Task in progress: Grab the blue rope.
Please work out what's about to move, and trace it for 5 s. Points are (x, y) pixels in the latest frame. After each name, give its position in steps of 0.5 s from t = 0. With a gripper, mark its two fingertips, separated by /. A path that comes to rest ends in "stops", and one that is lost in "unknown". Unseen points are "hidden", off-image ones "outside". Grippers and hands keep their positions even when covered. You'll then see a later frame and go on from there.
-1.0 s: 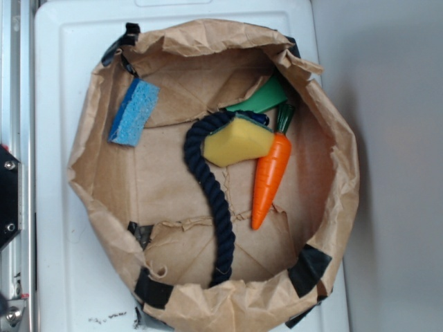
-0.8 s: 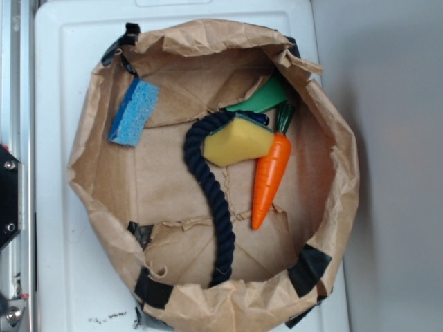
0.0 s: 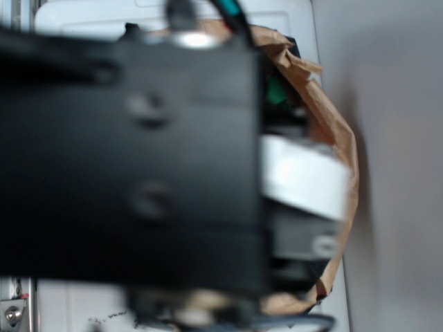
dark blue rope: hidden hidden hidden hidden hidden (211, 185) (212, 186) (213, 186) (216, 189) (232, 185) (244, 165)
orange toy carrot: hidden hidden hidden hidden hidden (273, 169) (276, 171) (280, 173) (282, 174) (283, 174) (287, 174)
black robot gripper: (267, 166)/(176, 190) (298, 178)/(205, 205) (305, 197)/(211, 225) (292, 198)/(201, 227) (279, 200)/(191, 230) (269, 203)/(185, 232) (269, 212)/(195, 236) (269, 222)/(205, 240) (244, 232)/(223, 239) (259, 212)/(239, 223) (276, 180)/(256, 192)

